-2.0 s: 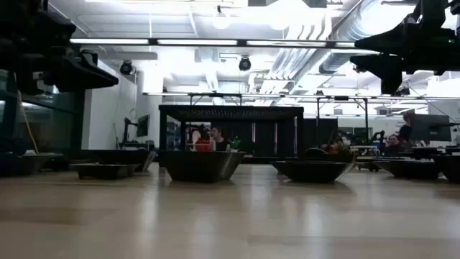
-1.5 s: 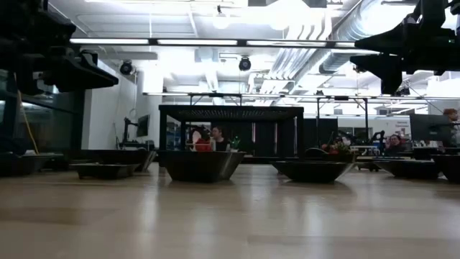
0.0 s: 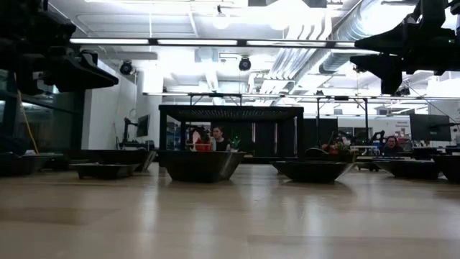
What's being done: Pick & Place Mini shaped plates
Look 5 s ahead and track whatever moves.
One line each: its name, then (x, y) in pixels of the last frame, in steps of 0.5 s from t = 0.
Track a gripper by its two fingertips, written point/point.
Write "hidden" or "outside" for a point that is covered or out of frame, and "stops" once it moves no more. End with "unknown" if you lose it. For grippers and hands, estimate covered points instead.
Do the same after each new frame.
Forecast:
robot's right gripper: (353, 45)/(349, 59) (353, 45)/(349, 59) (351, 51)/(349, 63) (341, 50)/(345, 54) (335, 81)/(339, 80) (341, 121)/(344, 121) (339, 145)/(342, 144) (339, 153)/(343, 151) (339, 153)/(344, 151) (339, 155)/(344, 154) (341, 158)/(344, 156)

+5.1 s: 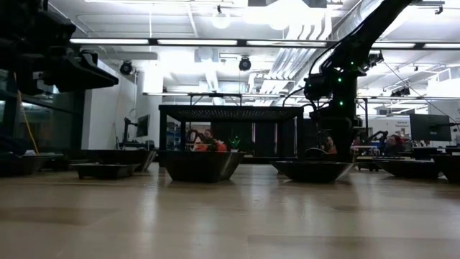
mini black square bowl: (339, 163) (339, 163) (339, 163) (339, 163) (339, 163) (341, 159) (347, 144) (342, 124) (331, 106) (314, 91) (287, 79)
robot's right gripper: (341, 158)/(344, 156) (341, 158)/(343, 157) (342, 158)/(345, 157) (343, 158)/(345, 157) (343, 157)/(343, 157) (347, 157)/(347, 157) (350, 135)/(350, 135) (357, 119)/(357, 119) (351, 112)/(351, 112) (318, 71)/(318, 71) (293, 68)/(293, 68)

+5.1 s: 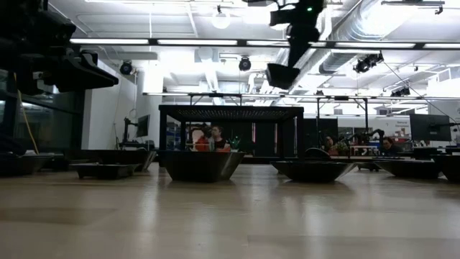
mini black square bowl: (282, 76) (263, 91) (265, 94) (267, 96) (269, 99) (269, 101) (268, 102) (269, 104) stops
robot's right gripper: (287, 70)/(287, 70) (269, 84)/(269, 84) (276, 85)/(276, 85) (276, 88)/(276, 88) (275, 92)/(275, 92) (275, 92)/(275, 92) (277, 94)/(277, 94) (274, 97)/(274, 97) (276, 99)/(276, 98) (280, 93)/(279, 91) (297, 69)/(297, 70)

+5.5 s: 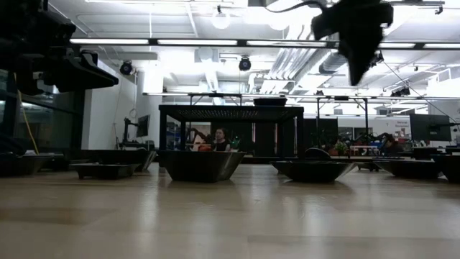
robot's right gripper: (359, 85)/(356, 87) (439, 104)/(429, 107) outside outside outside outside outside outside outside outside outside

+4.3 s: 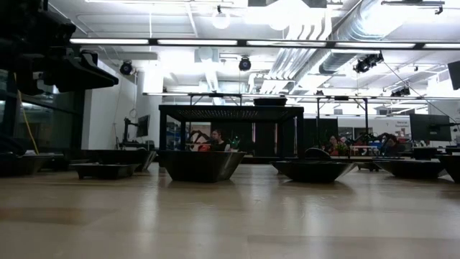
mini black square bowl: (459, 168) (459, 168) (459, 168) (459, 168) (459, 168) (440, 117) (374, 61) (315, 46) (288, 52) (276, 56) (269, 57)
robot's right gripper: outside outside outside outside outside outside (382, 49)/(382, 49) (321, 38)/(321, 38) (290, 47)/(290, 47) (280, 52)/(280, 52) (271, 54)/(271, 54)

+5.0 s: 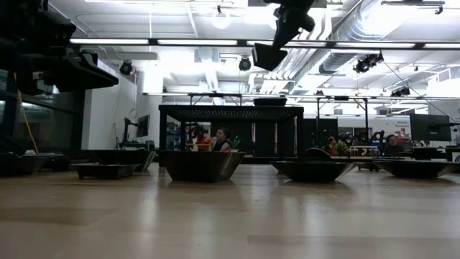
mini black square bowl: (269, 57) (263, 63) (266, 72) (266, 84) (270, 91) (269, 90) (268, 92) (269, 99) (270, 105) stops
robot's right gripper: (271, 54)/(271, 54) (265, 60)/(265, 60) (268, 67)/(268, 67) (269, 84)/(269, 84) (271, 86)/(271, 86) (270, 86)/(270, 86) (270, 86)/(269, 86) (272, 88)/(272, 87) (272, 88)/(272, 87) (271, 87)/(271, 86) (258, 74)/(258, 75)

